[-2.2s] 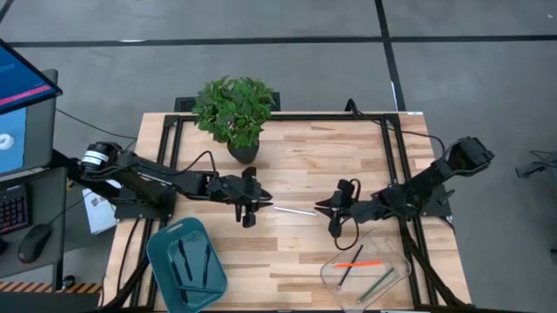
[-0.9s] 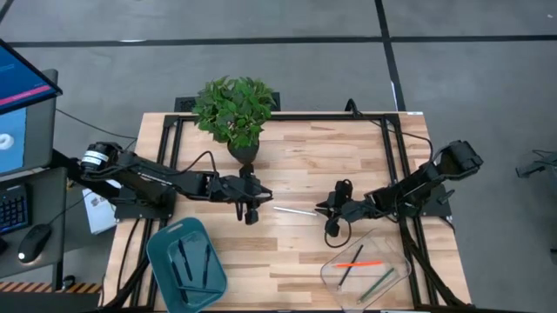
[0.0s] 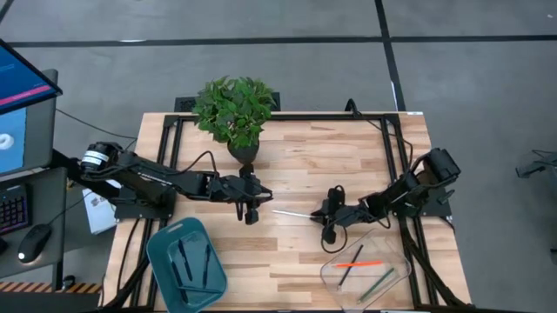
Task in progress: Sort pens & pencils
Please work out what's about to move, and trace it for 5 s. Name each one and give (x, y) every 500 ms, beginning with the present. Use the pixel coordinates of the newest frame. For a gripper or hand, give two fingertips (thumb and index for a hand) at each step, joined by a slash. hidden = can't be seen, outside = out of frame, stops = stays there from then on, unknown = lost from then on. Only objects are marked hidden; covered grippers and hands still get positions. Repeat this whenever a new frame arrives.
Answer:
robot's left gripper: (272, 193)/(272, 198) (272, 193)/(272, 198) (272, 193)/(272, 198) (272, 192)/(272, 198) (271, 192)/(272, 198) (271, 193)/(272, 198) (271, 193)/(272, 198) (271, 193)/(272, 198) (265, 190)/(267, 195) (261, 190)/(263, 196) (249, 190)/(251, 195)
robot's right gripper: (310, 218)/(311, 214) (309, 218)/(310, 213) (309, 214)/(310, 210) (309, 213)/(310, 208) (309, 213)/(310, 208) (309, 211)/(309, 209) (309, 211)/(309, 210) (309, 211)/(309, 210) (308, 211)/(308, 209) (307, 209)/(308, 208) (301, 207)/(301, 205)

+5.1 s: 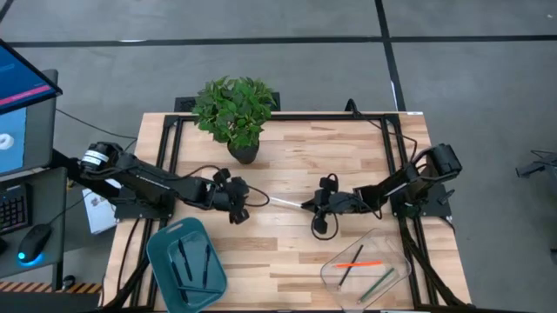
white pen: (290, 203) (297, 197) (305, 200) (321, 233) (345, 253) (360, 264) (361, 262) (372, 277) (371, 282) stops
robot's left gripper: (245, 191)/(248, 196) (234, 188)/(236, 193) (236, 185)/(239, 190) (236, 179)/(239, 184) (238, 181)/(242, 186) (239, 181)/(243, 186) (239, 181)/(243, 186) (239, 181)/(243, 186) (239, 183)/(243, 187) (239, 185)/(242, 190) (218, 174)/(221, 179)
robot's right gripper: (301, 206)/(302, 204) (312, 202)/(312, 201) (321, 198)/(321, 196) (341, 234)/(340, 232) (374, 266)/(372, 264) (383, 258)/(382, 256) (382, 258)/(381, 255) (383, 259)/(381, 255) (381, 256)/(379, 253) (370, 228)/(370, 225) (359, 201)/(360, 197)

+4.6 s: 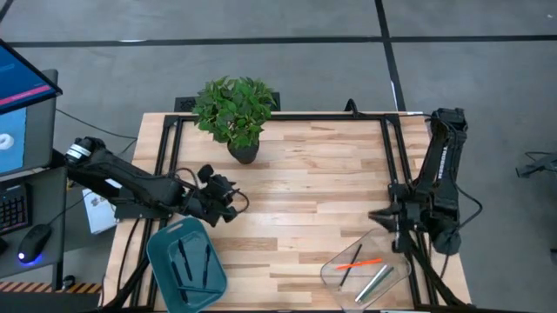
robot's left gripper: (237, 184)/(240, 189) (218, 177)/(220, 182) (207, 167)/(211, 172) (210, 166)/(214, 171) (223, 191)/(223, 198) (216, 196)/(215, 202) (215, 191)/(214, 198) (215, 192)/(214, 199) (215, 194)/(214, 201) (216, 197)/(215, 203) (217, 199)/(216, 205)
robot's right gripper: (369, 217)/(369, 213) (357, 202)/(357, 198) (359, 181)/(360, 177) (371, 207)/(369, 202) (380, 219)/(377, 216) (373, 215)/(371, 212) (367, 209)/(365, 206) (363, 211)/(361, 208) (360, 213)/(358, 209) (359, 213)/(357, 210) (347, 207)/(346, 204)

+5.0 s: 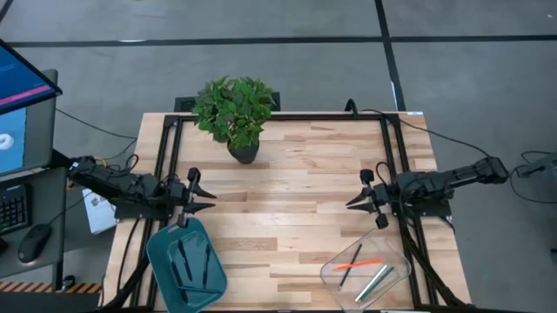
human hand: outside outside outside outside outside outside outside outside outside (3, 250)/(21, 233) (13, 243)/(30, 225)

